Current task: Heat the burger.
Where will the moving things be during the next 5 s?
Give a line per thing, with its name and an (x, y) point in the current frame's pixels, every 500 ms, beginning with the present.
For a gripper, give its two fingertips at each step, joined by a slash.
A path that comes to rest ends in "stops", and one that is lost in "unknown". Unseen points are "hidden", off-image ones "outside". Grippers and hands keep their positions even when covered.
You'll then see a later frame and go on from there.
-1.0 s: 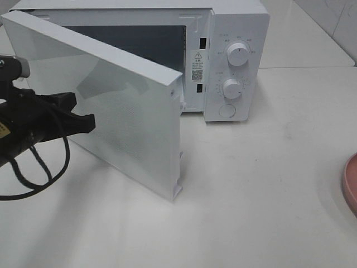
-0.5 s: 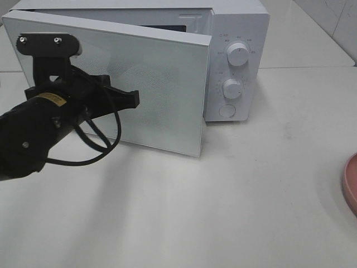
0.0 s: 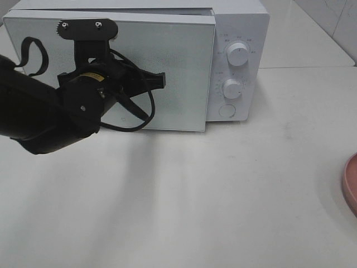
black robot gripper: (163, 80)/(136, 70) (186, 84)/(159, 73) (190, 86)/(164, 75) (194, 89)/(169, 77) (198, 101)/(178, 87) (177, 128)/(168, 108) (113, 148)/(109, 115) outside outside outside outside

